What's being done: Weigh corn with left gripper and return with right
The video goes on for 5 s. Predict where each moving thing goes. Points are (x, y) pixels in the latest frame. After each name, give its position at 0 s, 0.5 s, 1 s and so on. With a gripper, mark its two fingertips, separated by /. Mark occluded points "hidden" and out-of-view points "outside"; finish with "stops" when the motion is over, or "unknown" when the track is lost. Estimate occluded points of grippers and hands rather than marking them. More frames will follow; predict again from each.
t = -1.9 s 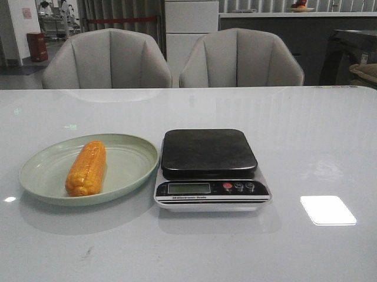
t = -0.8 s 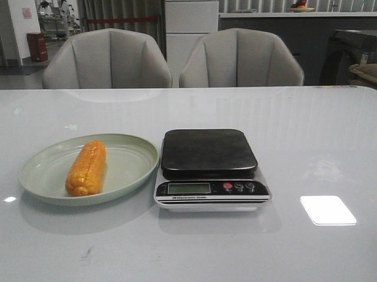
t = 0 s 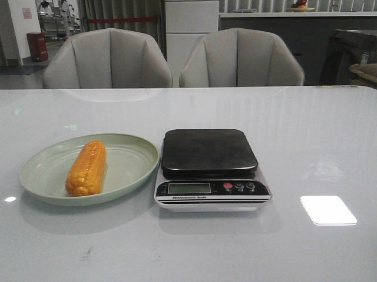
orange corn cob: (87, 168) (87, 168) (87, 168) (87, 168) (87, 168) (87, 168) (88, 168) (109, 159) (172, 135) (192, 136) (194, 140)
robot's left gripper: outside outside outside outside outside/(16, 102) (64, 136)/(97, 139) (76, 177)/(109, 177) (108, 165)/(127, 163) (185, 142)/(204, 138) (193, 155)/(222, 148) (188, 127)/(219, 121)

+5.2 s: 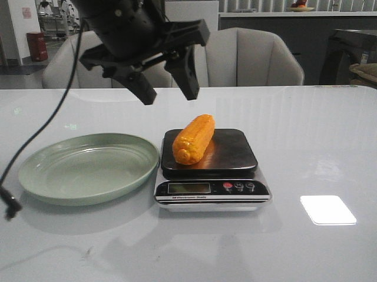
orange corn cob: (193, 139) (193, 139) (193, 139) (193, 139) (193, 139) (193, 139) (193, 139) (193, 139) (193, 139) (195, 140) (159, 148)
robot's left gripper: (166, 107)/(198, 103) (64, 70)/(96, 66) outside outside stops
robot's right gripper: outside outside outside outside outside outside outside (248, 78)/(299, 89) (175, 114)/(220, 121) (176, 148)/(218, 153) (161, 146)/(192, 151)

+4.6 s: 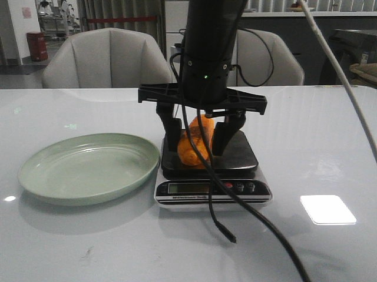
orange corn cob: (196, 140) (145, 151) (95, 162) (88, 169) stops
robot's right gripper: (177, 156)/(213, 161) (134, 143)/(166, 150) (72, 176)/(106, 183) (54, 158)/(99, 169) (145, 89)/(186, 92) (193, 82)/(234, 86) (277, 60)/(325, 63) outside outside outside outside

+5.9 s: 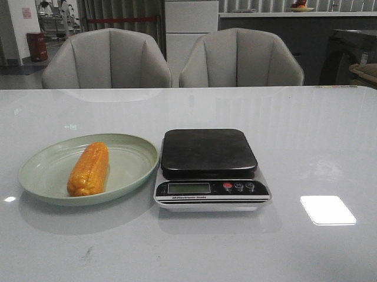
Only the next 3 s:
robot's right gripper: outside outside outside outside outside/(344, 14) outside outside

